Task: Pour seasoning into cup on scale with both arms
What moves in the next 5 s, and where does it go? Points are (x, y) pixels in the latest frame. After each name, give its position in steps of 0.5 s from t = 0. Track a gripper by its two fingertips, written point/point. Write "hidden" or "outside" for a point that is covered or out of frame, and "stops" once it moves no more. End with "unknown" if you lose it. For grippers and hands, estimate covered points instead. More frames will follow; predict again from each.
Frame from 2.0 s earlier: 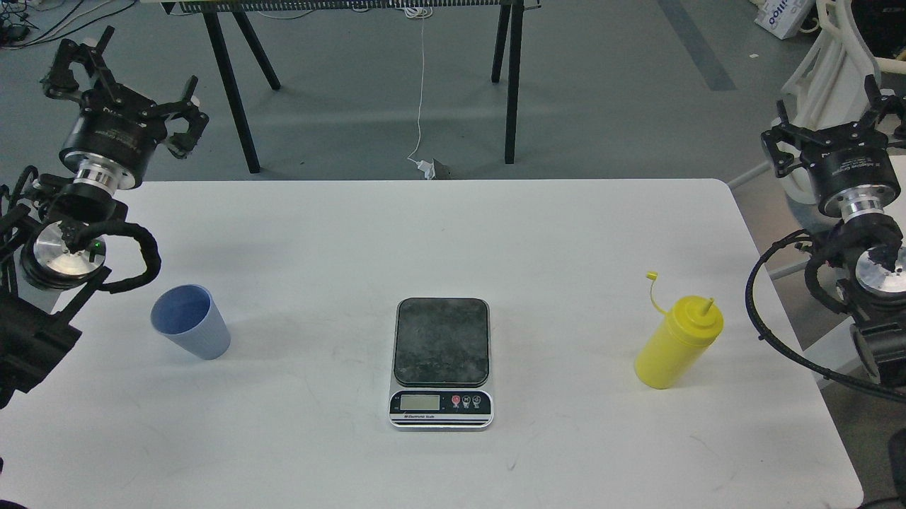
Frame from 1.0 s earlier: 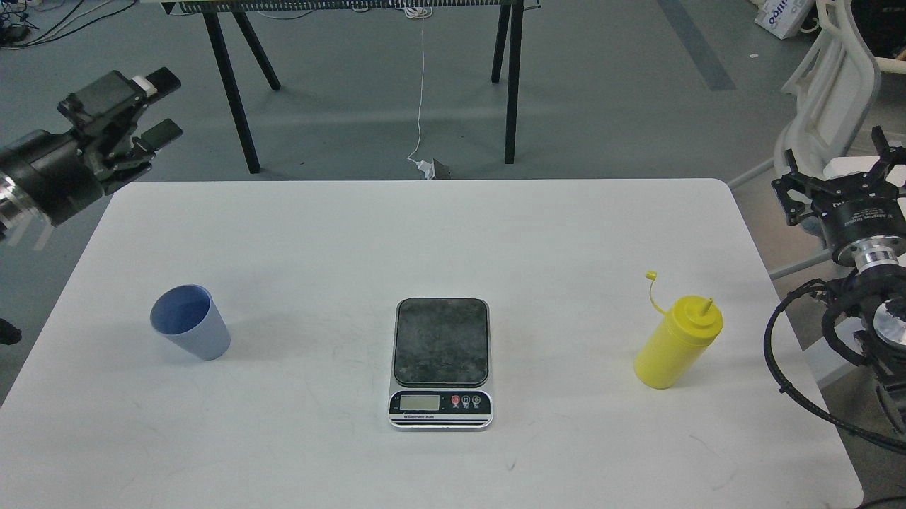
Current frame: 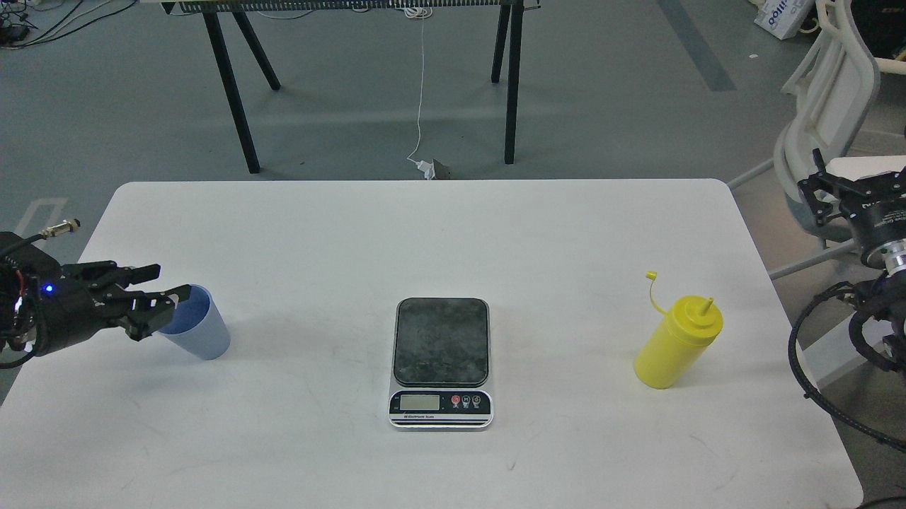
blue plastic cup: (191, 322) (193, 322) (191, 313) (306, 236) (440, 296) (442, 316) (440, 311) stops
robot's left gripper: (191, 296)/(164, 276) (182, 301)/(168, 292) (177, 295)/(174, 294) (285, 210)/(283, 208) (437, 269)/(436, 266) (438, 289)/(436, 286) (439, 287)/(432, 278) (462, 264)/(426, 235) outside/(412, 50) outside outside/(217, 25)
robot's right gripper: outside/(825, 148) outside/(825, 148) outside/(827, 152) outside/(847, 156) outside/(881, 172) outside/(881, 178) outside/(881, 180) outside/(876, 193) outside/(827, 310) (830, 411)/(758, 431) (708, 346)/(646, 366)

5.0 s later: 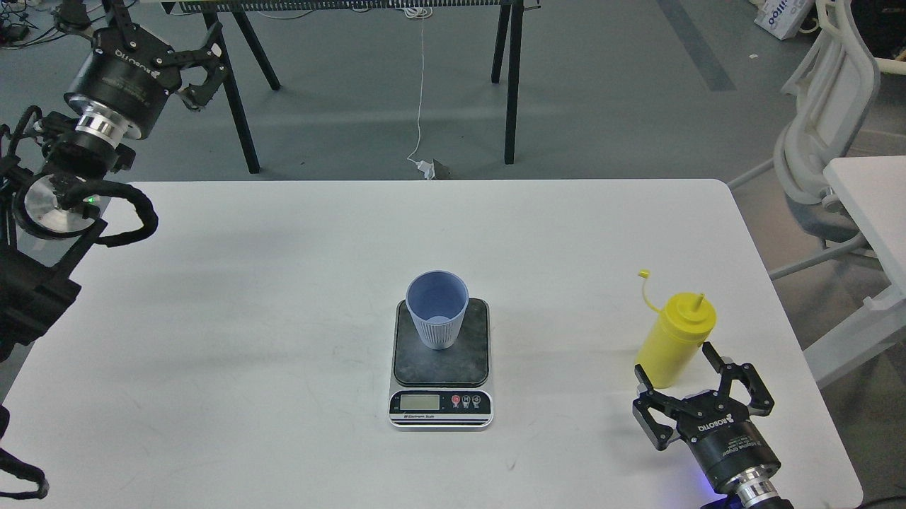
yellow squeeze bottle: (675, 339) (670, 337) (675, 340) (675, 335) (680, 322) (694, 265) (648, 153) (547, 120) (448, 164) (432, 177) (454, 189)
robot's left gripper: outside/(215, 24) outside/(188, 17) outside/(182, 15) outside/(173, 13) outside/(163, 11) outside/(159, 8) outside outside outside outside outside
robot's right gripper: (704, 344)/(643, 364) (695, 343)/(635, 363) (718, 358)/(657, 375) (713, 339)/(654, 352) (704, 314)/(652, 326) (696, 261)/(663, 271) (646, 88)/(628, 121) (520, 108)/(534, 123) (405, 178)/(426, 177) (402, 187)/(424, 181) (433, 202)/(453, 192)

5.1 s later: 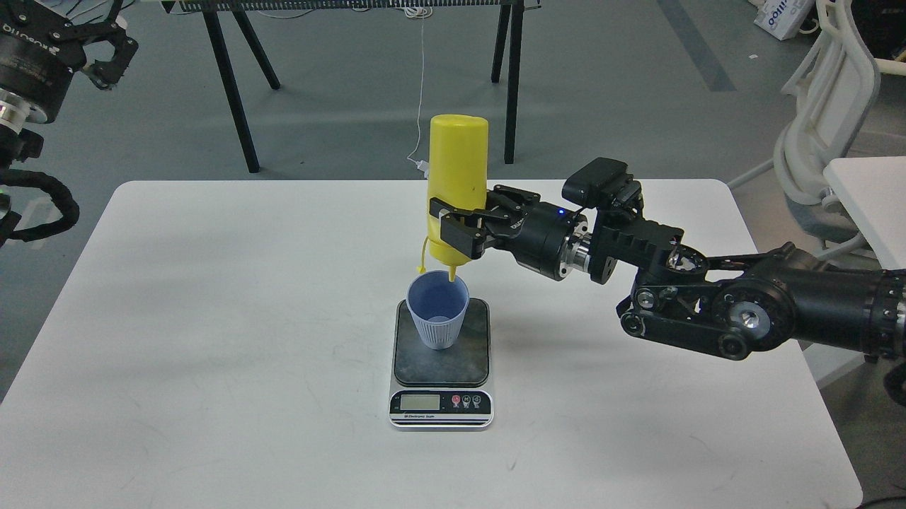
yellow squeeze bottle: (457, 191) (455, 198) (484, 174) (631, 108) (702, 181) (706, 290) (686, 323) (682, 327) (688, 332) stops
robot's left gripper: outside outside outside outside outside outside outside/(121, 6) outside/(119, 5) outside/(119, 1) outside/(129, 9) outside/(173, 41)
robot's right gripper: (432, 203)/(452, 193) (430, 213)/(449, 203) (433, 198)/(452, 189) (613, 91)/(620, 110) (710, 135)/(688, 162) (718, 255)/(689, 265) (696, 303)/(667, 311) (708, 294)/(656, 311) (738, 336)/(680, 358) (886, 289)/(817, 321) outside/(849, 144)

